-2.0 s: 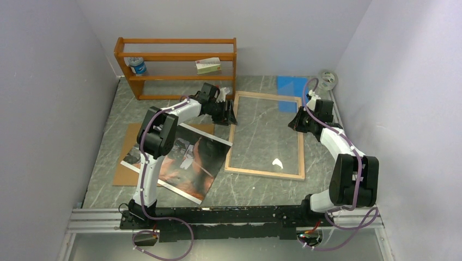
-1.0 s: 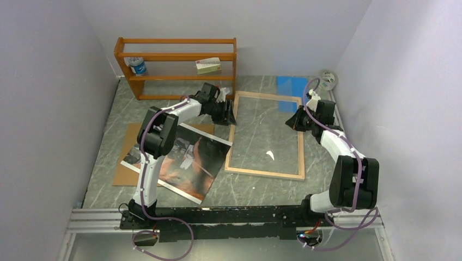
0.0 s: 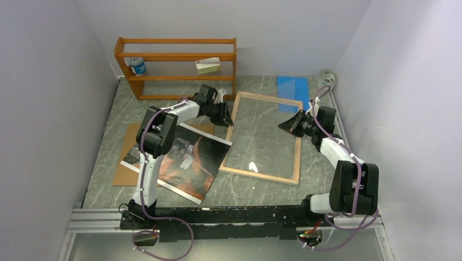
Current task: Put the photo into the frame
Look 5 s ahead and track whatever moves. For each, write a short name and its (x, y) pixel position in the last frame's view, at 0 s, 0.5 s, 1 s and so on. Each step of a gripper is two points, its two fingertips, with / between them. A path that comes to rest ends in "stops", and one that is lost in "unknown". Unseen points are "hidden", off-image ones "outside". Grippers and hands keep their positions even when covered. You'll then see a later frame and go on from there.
clear plastic pane: (263, 130) (263, 127) (263, 122) (262, 120) (261, 119) (261, 119) (259, 118) (257, 122) (259, 129) (263, 135) (265, 136)
large photo print: (178, 158) (178, 158) (178, 158) (178, 158) (176, 158) (168, 161) stops
brown backing board: (167, 154) (167, 154) (167, 154) (167, 154) (165, 155) (156, 158) stops
robot's left gripper: (229, 126)/(234, 126) (232, 128)/(234, 127) (231, 130)/(234, 129) (228, 131)/(233, 129) (216, 134)/(221, 132) (204, 136)/(207, 135) (204, 134)/(213, 130) (205, 129)/(215, 125) (209, 131)/(219, 125) (220, 132)/(229, 127) (228, 133)/(234, 131)
robot's right gripper: (279, 125)/(279, 126) (279, 121)/(279, 121) (279, 114)/(279, 114) (277, 111)/(278, 111) (276, 110)/(276, 110) (276, 110)/(276, 110) (274, 107)/(274, 107) (269, 114)/(269, 114) (276, 125)/(276, 126) (280, 135)/(280, 135) (283, 138)/(283, 138)

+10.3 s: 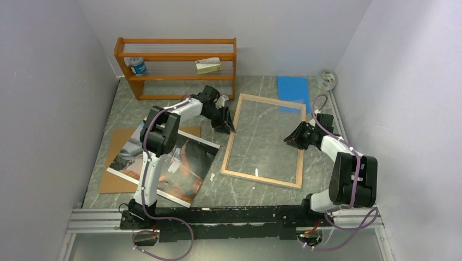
robot's left gripper: (230, 135)/(235, 133) (230, 134)/(233, 133) (228, 134)/(233, 132) (228, 134)/(234, 131) (228, 133)/(233, 132) (220, 131)/(229, 128) (183, 131)/(193, 128) (164, 157)/(170, 153) stops
robot's right gripper: (284, 140)/(287, 142) (280, 140)/(281, 142) (281, 139)/(290, 148) (294, 140)/(307, 149) (296, 146)/(306, 153) (297, 130)/(307, 138) (270, 112)/(281, 117) (206, 133)/(217, 132) (209, 140)/(221, 139) (208, 145)/(220, 144) (206, 146)/(216, 148)

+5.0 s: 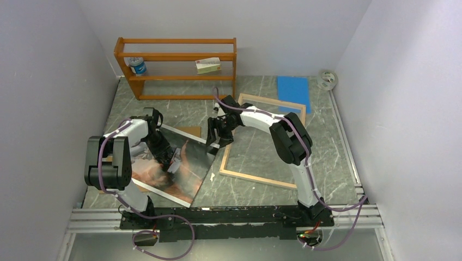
large photo print: (165, 162) (165, 162) (163, 153) (161, 160) (160, 161) (160, 160) (159, 158) (158, 157) (155, 143) (176, 128) (201, 131)
robot's left gripper: (165, 159)/(170, 156) (164, 158)/(171, 153) (147, 126)/(163, 113) (150, 131)/(164, 116) (154, 139)/(166, 126) (158, 135)/(161, 131) (162, 131)/(165, 127) (161, 130)/(161, 130) (157, 118)/(157, 118) (175, 119)/(175, 119) (198, 119)/(198, 119)
robot's right gripper: (206, 146)/(217, 148) (207, 151)/(209, 152) (201, 139)/(201, 139) (195, 148)/(195, 148) (192, 148)/(192, 148) (191, 149)/(192, 149) (191, 149)/(191, 148) (188, 155)/(197, 140) (216, 103)/(233, 97) (270, 104)/(285, 112) (286, 109)/(299, 120)

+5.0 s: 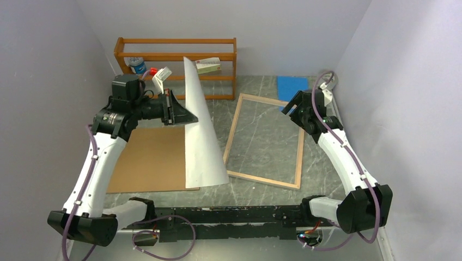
wooden picture frame: (266, 139) (266, 139) (266, 139) (266, 139) (266, 140) (266, 140) (265, 140) (264, 141) (263, 143) (261, 148) (255, 150)
large photo print: (201, 131) (247, 130) (259, 131) (262, 134) (266, 137) (266, 139) (265, 140) (264, 141) (263, 143) (261, 148) (255, 150)
robot's left gripper: (197, 119)/(197, 119) (248, 118)/(248, 118) (245, 116)/(245, 116) (240, 122)/(240, 122) (245, 128)/(245, 128) (241, 130)/(249, 128) (229, 127)/(244, 126) (224, 132)/(238, 131) (226, 144)/(232, 142) (222, 159)/(227, 158) (217, 167)/(227, 167)
robot's right gripper: (285, 109)/(299, 120) (299, 116)/(312, 129) (308, 124)/(320, 137) (306, 129)/(318, 142) (305, 136)/(317, 148) (305, 139)/(317, 152) (303, 139)/(315, 151) (293, 143)/(306, 154) (287, 149)/(299, 159) (286, 155)/(298, 164) (283, 154)/(294, 162)

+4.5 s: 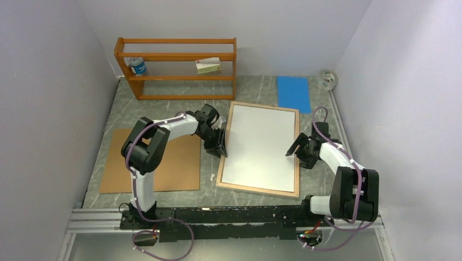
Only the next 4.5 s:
wooden picture frame: (261, 148) (256, 150) (253, 151) (252, 150) (248, 146) stops
large photo print: (261, 148) (256, 150) (253, 151) (252, 150) (248, 146) stops
robot's left gripper: (222, 157)/(227, 156) (217, 168)/(227, 167) (210, 142)/(223, 137) (211, 129)/(219, 126) (211, 122)/(220, 118) (210, 120)/(220, 116) (208, 120)/(215, 117) (207, 125)/(211, 123) stops
robot's right gripper: (286, 155)/(298, 164) (283, 153)/(295, 162) (281, 141)/(294, 150) (277, 134)/(288, 140) (276, 131)/(283, 136) (272, 120)/(283, 126) (266, 104)/(271, 107) (249, 102)/(252, 103) (247, 100)/(249, 102) (246, 103)/(249, 105)

